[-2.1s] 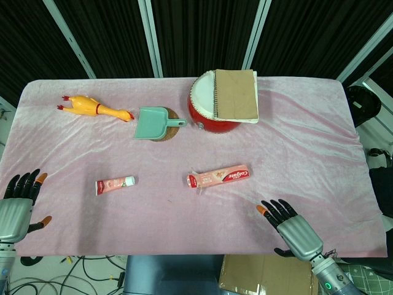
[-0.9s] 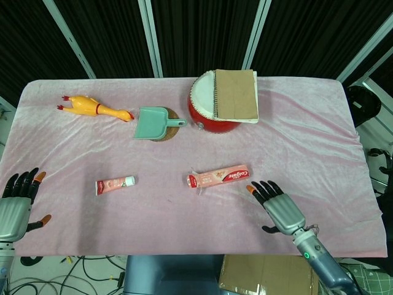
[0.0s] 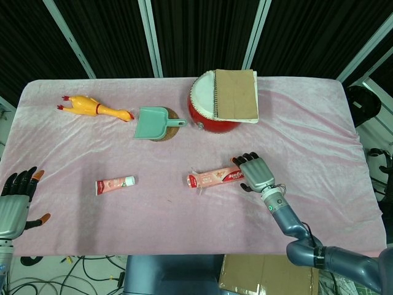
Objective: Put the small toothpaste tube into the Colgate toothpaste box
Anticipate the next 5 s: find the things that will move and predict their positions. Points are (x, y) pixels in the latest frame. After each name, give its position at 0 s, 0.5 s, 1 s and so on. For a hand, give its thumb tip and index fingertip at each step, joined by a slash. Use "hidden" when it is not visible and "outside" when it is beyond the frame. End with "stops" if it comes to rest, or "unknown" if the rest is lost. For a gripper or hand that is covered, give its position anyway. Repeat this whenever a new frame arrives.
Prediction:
pink Colgate toothpaste box: (220, 176) (220, 176) (220, 179) (220, 180) (224, 177) (228, 175) (229, 176) (231, 175) (232, 175) (232, 174) (230, 171)
small pink toothpaste tube: (114, 184) (114, 184) (114, 184) (114, 184) (114, 184) (114, 184) (114, 184) (115, 185) (118, 183) (129, 169) (150, 153)
left robot hand: (49, 214)/(43, 171) (49, 214)/(42, 170) (49, 214)/(42, 170) (53, 214)/(48, 170) (69, 202)/(69, 168) (88, 195)/(91, 171) (107, 194)/(110, 176) (111, 193)/(114, 177) (114, 190)/(118, 176) (123, 175)/(129, 163) (142, 159)/(151, 147)
right robot hand: (241, 184)/(232, 159) (235, 186)/(227, 165) (233, 186)/(226, 169) (232, 187)/(227, 171) (237, 185)/(232, 167) (240, 184)/(236, 166) (241, 184)/(237, 166) (243, 184)/(239, 166) (244, 184)/(240, 166) (243, 183)/(240, 165) (241, 181)/(239, 163)

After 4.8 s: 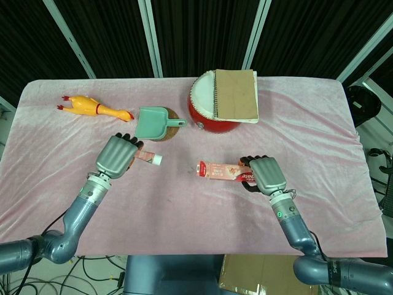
pink Colgate toothpaste box: (230, 172) (228, 168) (222, 171) (219, 170) (218, 170) (219, 167) (225, 162) (232, 159) (245, 168) (255, 175) (241, 173)
small pink toothpaste tube: (140, 154) (165, 151) (177, 152) (186, 154) (195, 158) hidden hidden hidden hidden hidden hidden
left robot hand: (133, 161)/(141, 149) (155, 156)/(166, 144) (166, 155)/(177, 144) (175, 157)/(186, 147) (185, 160)/(195, 148) (203, 162)/(214, 149) (222, 164)/(244, 143) (228, 162)/(261, 133) (169, 165)/(191, 130) (99, 182)/(104, 140) (70, 195)/(65, 150)
right robot hand: (243, 181)/(239, 163) (238, 180)/(238, 162) (232, 183)/(232, 163) (228, 183)/(229, 163) (224, 183)/(226, 163) (221, 180)/(226, 160) (221, 174)/(231, 156) (228, 166)/(239, 152) (241, 176)/(248, 158) (250, 183)/(254, 164) (248, 192)/(250, 158)

